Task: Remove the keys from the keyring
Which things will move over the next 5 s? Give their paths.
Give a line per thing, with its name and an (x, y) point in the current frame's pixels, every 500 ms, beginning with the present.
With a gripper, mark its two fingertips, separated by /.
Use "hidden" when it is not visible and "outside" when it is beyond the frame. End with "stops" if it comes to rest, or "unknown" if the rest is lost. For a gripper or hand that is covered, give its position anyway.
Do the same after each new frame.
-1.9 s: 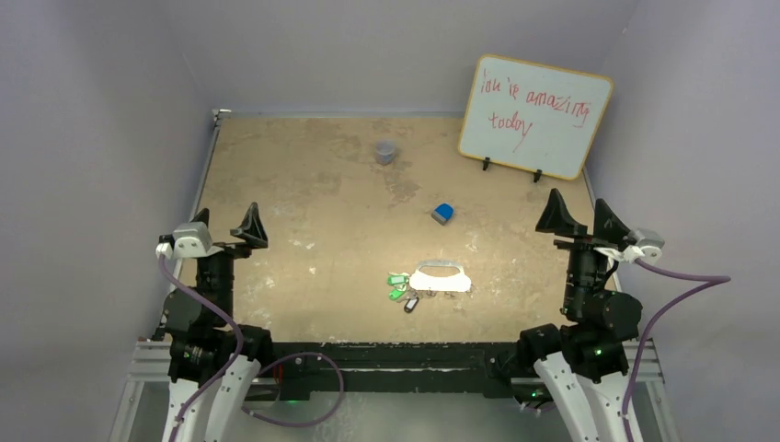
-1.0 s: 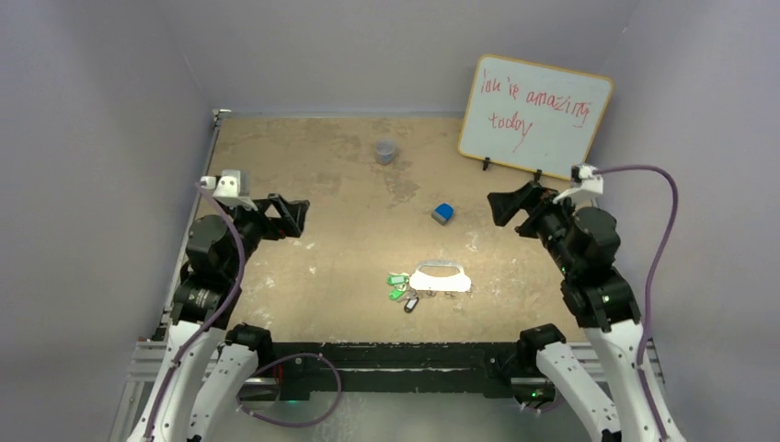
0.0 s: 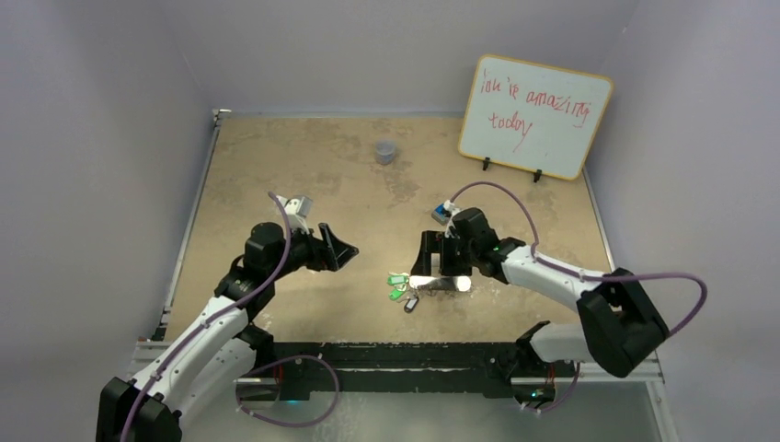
silver metal keyring plate with handle: (440, 277) (434, 269) (412, 248) (413, 248) (413, 248) (413, 248) (413, 248) (413, 247) (415, 241) stops
key with green label tag: (399, 280) (392, 278) (384, 276) (383, 277) (383, 277) (383, 277) (383, 277) hidden (386, 272) stops
key with bright green tag: (397, 294) (398, 293) (401, 281) (401, 281) (401, 281) (401, 281) (401, 281) (402, 279) (413, 269) hidden hidden
key with black tag: (411, 303) (419, 297) (412, 271) hidden hidden hidden hidden hidden hidden hidden hidden
robot's left gripper: (336, 246)/(356, 249) (335, 242)/(355, 246) (334, 245)/(354, 248) (361, 262)/(376, 266) (372, 268)/(386, 272) (362, 263)/(378, 267) (349, 263)/(366, 266) (348, 263)/(365, 266) (350, 262)/(367, 266) stops
robot's right gripper: (414, 272)/(441, 271) (390, 260)/(417, 257) (369, 239)/(396, 231) (388, 270)/(411, 264) (388, 277)/(409, 273) (398, 265)/(420, 262) (376, 282)/(394, 278) (377, 279)/(399, 276) (388, 267)/(412, 264) (372, 265)/(392, 262) (378, 269)/(399, 267)

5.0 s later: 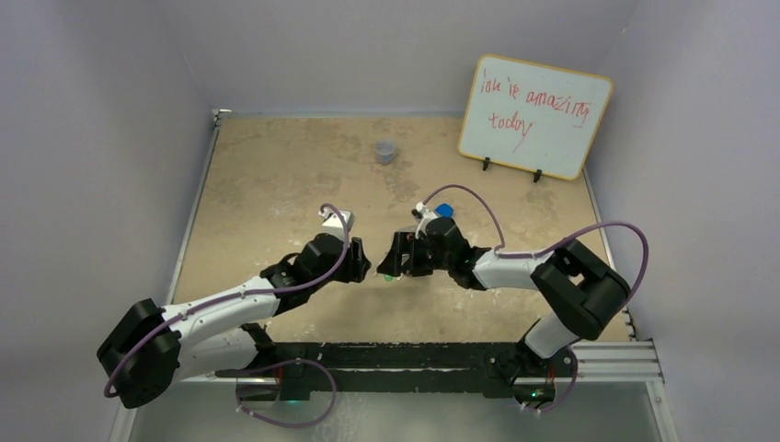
key with green label tag: (388, 272) (393, 270) (399, 268) (402, 267) (401, 267) (403, 269) (408, 275) (402, 280) (396, 282) (394, 282) (387, 280)
key with bright green tag: hidden hidden (439, 260) (439, 260) (441, 260) (442, 260) (442, 261) (436, 269) (431, 274) (430, 274) (419, 277)
key with black tag: hidden hidden hidden hidden hidden (442, 252) (441, 253) (433, 261) (428, 266) stops
robot's left gripper: (354, 260)/(369, 263) (359, 262)/(374, 266) (373, 254)/(389, 262) (393, 250)/(406, 262) (406, 257)/(413, 266) (409, 260)/(411, 263) (410, 263)/(410, 264) (402, 271)/(403, 271) (399, 272)/(400, 272) (395, 271)/(396, 271) (385, 270)/(385, 270)
robot's right gripper: (380, 268)/(401, 267) (396, 262)/(421, 261) (409, 256)/(433, 256) (419, 242)/(442, 244) (423, 239)/(445, 240) (421, 239)/(443, 240) (420, 244)/(438, 243) (408, 256)/(422, 254) (404, 261)/(412, 259) (401, 255)/(420, 246) (422, 215)/(447, 191)

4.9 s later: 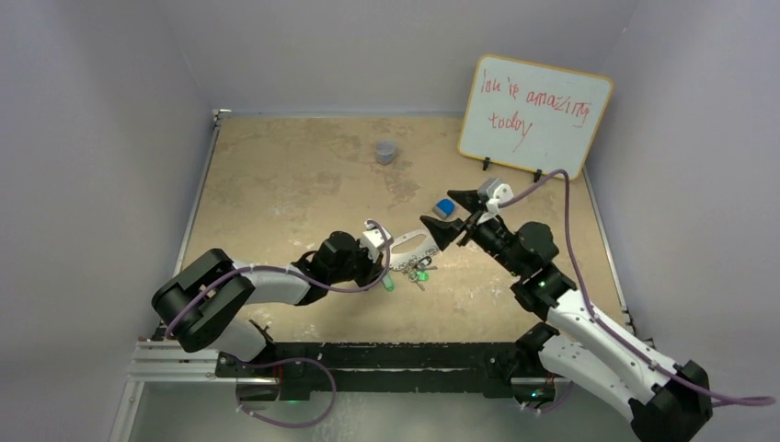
key with green label tag: (388, 281) (380, 276) (379, 275) (371, 275) (366, 274) (366, 274) (365, 274) (365, 275) (368, 274) stops
key with bright green tag: (420, 277) (410, 278) (408, 278) (405, 278) (404, 278) (402, 280) (401, 282) (398, 283) (397, 283) (395, 280) (393, 278)
robot's left gripper: (385, 270)/(386, 271) (375, 265)/(376, 266) stops
robot's right gripper: (421, 216)/(446, 192) (415, 251)/(423, 229) (395, 266)/(395, 252) (379, 262)/(379, 252) (379, 269)/(380, 259) (377, 268)/(379, 258) (377, 269)/(378, 263) (378, 266)/(378, 266) (381, 263)/(381, 263) (381, 259)/(381, 259) (386, 261)/(386, 261)

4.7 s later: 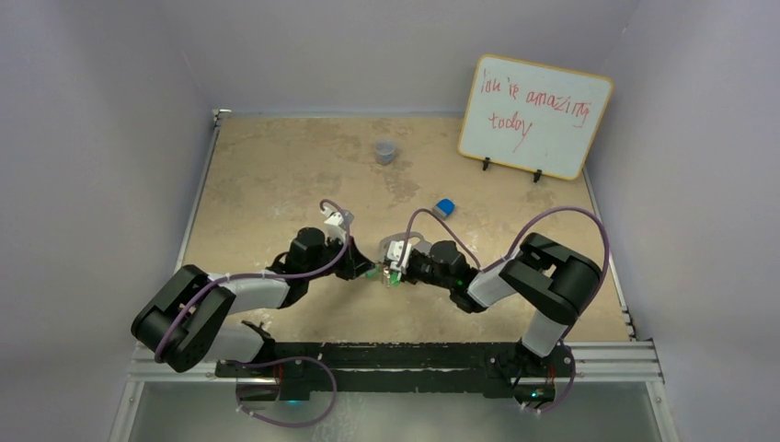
key with green label tag: (370, 272) (373, 271) (377, 269) (384, 265) (383, 264) (385, 265) (385, 264) (384, 266) (385, 278) stops
robot's left gripper: (373, 264)/(373, 264) (371, 267)/(372, 268) (371, 266)/(376, 268) (379, 259)/(383, 263) (379, 258)/(383, 262) (384, 258)/(385, 259) (381, 258)/(382, 259) (380, 258)/(380, 258) (379, 260)/(380, 260) (374, 268)/(379, 272) (378, 272)/(383, 277)
robot's right gripper: (384, 260)/(384, 260) (387, 259)/(387, 259) (387, 258)/(387, 258) (390, 254)/(390, 254) (388, 254)/(388, 254) (388, 254)/(388, 254) (389, 254)/(389, 254) (390, 254)/(390, 254) (393, 269)/(393, 269) stops

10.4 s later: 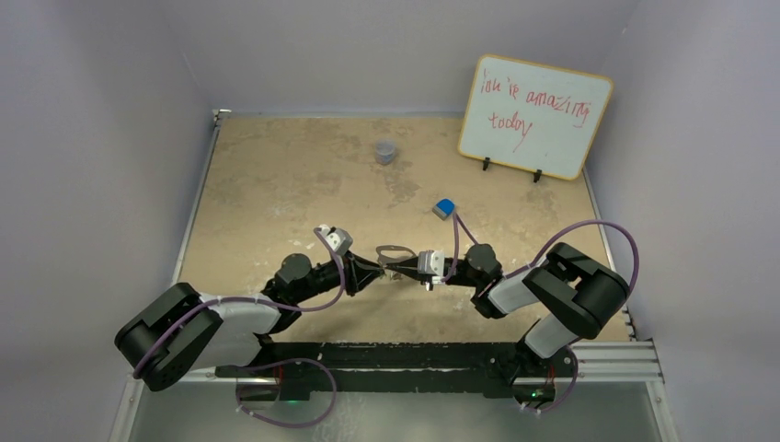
robot's right gripper: (385, 265)/(385, 265) (387, 265)/(387, 265) (386, 268)/(386, 268) (387, 268)/(387, 267) (382, 256)/(383, 254) (377, 252)/(376, 243) (379, 269)/(378, 260) (378, 271)/(378, 263) (374, 273)/(373, 266) stops

